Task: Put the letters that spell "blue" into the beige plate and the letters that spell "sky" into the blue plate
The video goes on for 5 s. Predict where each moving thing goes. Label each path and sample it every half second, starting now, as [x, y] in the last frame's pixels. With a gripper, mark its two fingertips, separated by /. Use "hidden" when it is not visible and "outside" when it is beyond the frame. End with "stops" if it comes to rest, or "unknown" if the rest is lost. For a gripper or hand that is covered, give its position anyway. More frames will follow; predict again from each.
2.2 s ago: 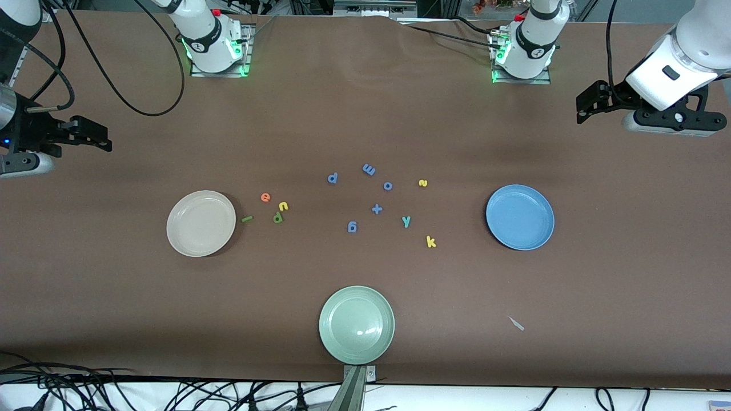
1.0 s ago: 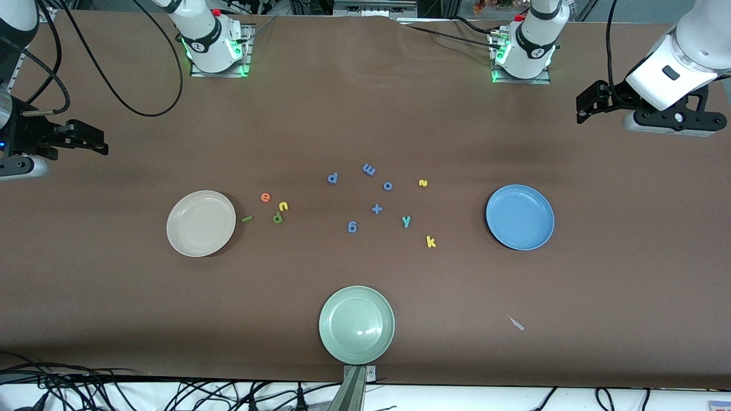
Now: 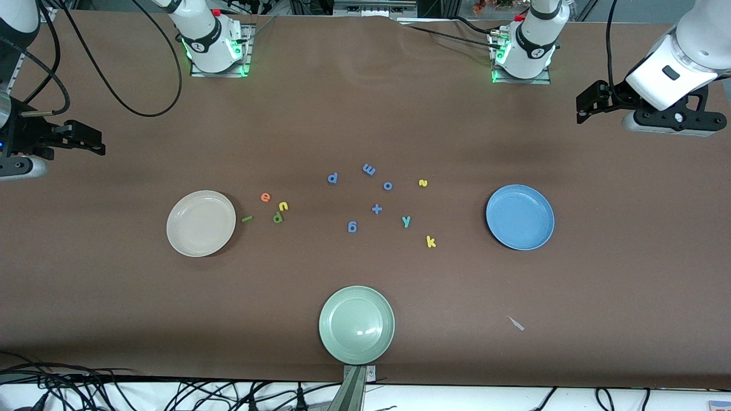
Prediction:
robot's right gripper: [56, 155]/[102, 151] [56, 155]/[102, 151] [56, 155]/[102, 151] [56, 155]/[102, 151] [56, 155]/[102, 151] [56, 155]/[102, 151] [56, 155]/[102, 151] [56, 155]/[102, 151] [56, 155]/[102, 151] [58, 157]/[104, 153] [74, 176]/[118, 171]

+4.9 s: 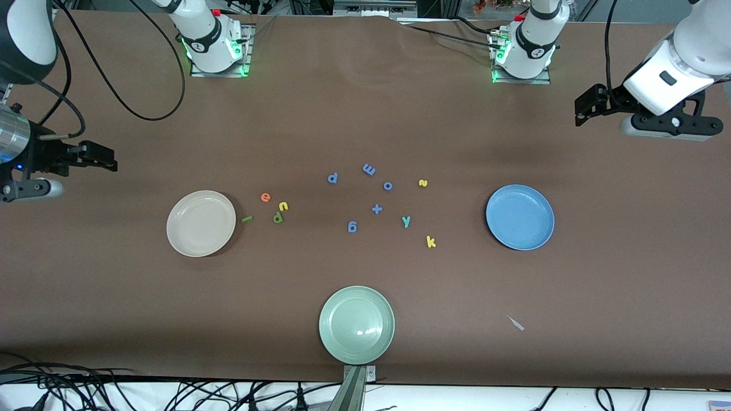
robot's left gripper: [577, 122]/[622, 125] [549, 164]/[591, 170] [484, 213]/[519, 220] [433, 225]/[465, 227] [427, 232]/[457, 234] [415, 235]/[442, 236] [419, 239]/[433, 240] [433, 243]/[440, 244] [474, 220]/[482, 221] [501, 210]/[509, 212] [499, 209]/[520, 215]
robot's right gripper: [70, 171]/[114, 167] [99, 198]/[139, 193] [161, 216]/[198, 213] [202, 222]/[237, 227] [228, 227]/[258, 236] [239, 223]/[264, 234] [247, 215]/[269, 229] [238, 211]/[258, 225] [243, 214]/[254, 222] [247, 218]/[249, 219] [222, 217]/[224, 218]

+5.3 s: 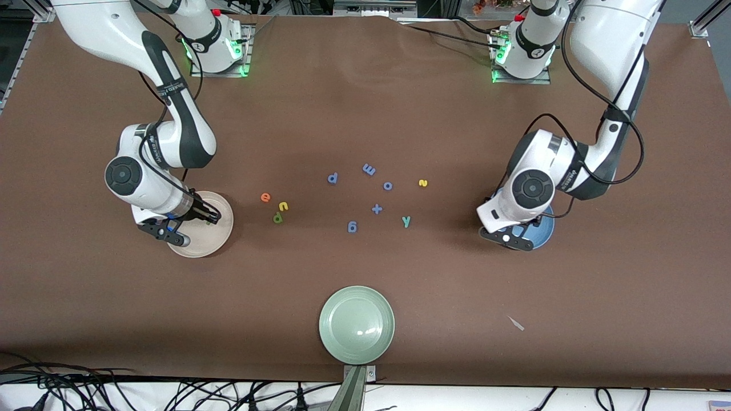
orange letter e: [265, 196] [265, 196] [265, 196] [265, 196] [265, 196] [265, 196] [264, 197] [256, 200] [222, 206] [216, 213] hidden
robot's left gripper: [489, 210]/[519, 218] [432, 207]/[463, 216] [402, 210]/[431, 219] [398, 217]/[428, 223] [394, 215]/[423, 220] [394, 215]/[421, 219] [395, 215]/[420, 218] [397, 215]/[418, 218] [402, 217]/[410, 218] [409, 222]/[417, 223] [464, 217]/[473, 219]
robot's right gripper: [210, 218]/[213, 219] [211, 213]/[226, 220] [247, 201]/[262, 210] [260, 191]/[275, 199] [261, 191]/[274, 199] [263, 193]/[271, 197] [264, 193]/[271, 197] [257, 197]/[264, 200] [219, 204]/[228, 206] [206, 203]/[223, 207] [241, 201]/[257, 208]

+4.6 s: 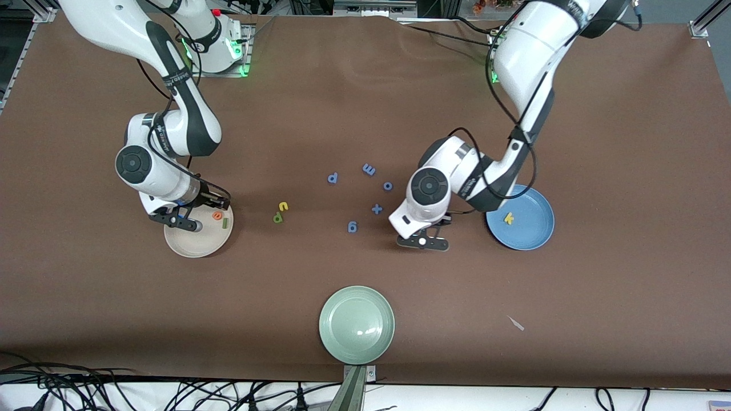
green letter b: [278, 217] [278, 217] hidden hidden hidden hidden [216, 227] stops
robot's left gripper: [417, 221]/[426, 222] [479, 217]/[488, 219] [523, 205]/[531, 208] [524, 200]/[536, 206] [480, 188]/[510, 200] [421, 175]/[451, 180] [405, 174]/[432, 177] [407, 178]/[425, 180] [421, 183]/[429, 184] [470, 190]/[479, 191] [506, 196]/[515, 198]
robot's right gripper: [207, 202]/[225, 207] [248, 203]/[264, 211] [265, 213]/[282, 222] [269, 218]/[285, 226] [274, 221]/[281, 224] [256, 222]/[263, 224] [201, 216]/[212, 218] [208, 209]/[234, 217] [262, 204]/[285, 217] [269, 202]/[289, 215] [277, 204]/[289, 212]

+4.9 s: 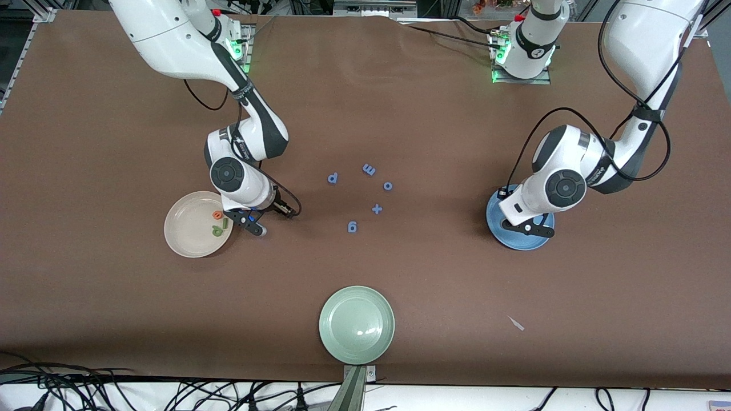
robot's left gripper: [507, 197]/[516, 198] [500, 195]/[520, 198] [515, 202]/[550, 206] [553, 203]/[597, 205] [593, 169]/[638, 167] [597, 156]/[643, 157] stops
robot's right gripper: [274, 203]/[289, 213] [280, 205]/[287, 210] [245, 209]/[253, 212] [187, 213]/[201, 215] [156, 196]/[190, 201] [110, 161]/[151, 162] [92, 140]/[137, 137] [80, 129]/[126, 127] [73, 130]/[119, 129] [62, 130]/[108, 131] [65, 135]/[111, 134]

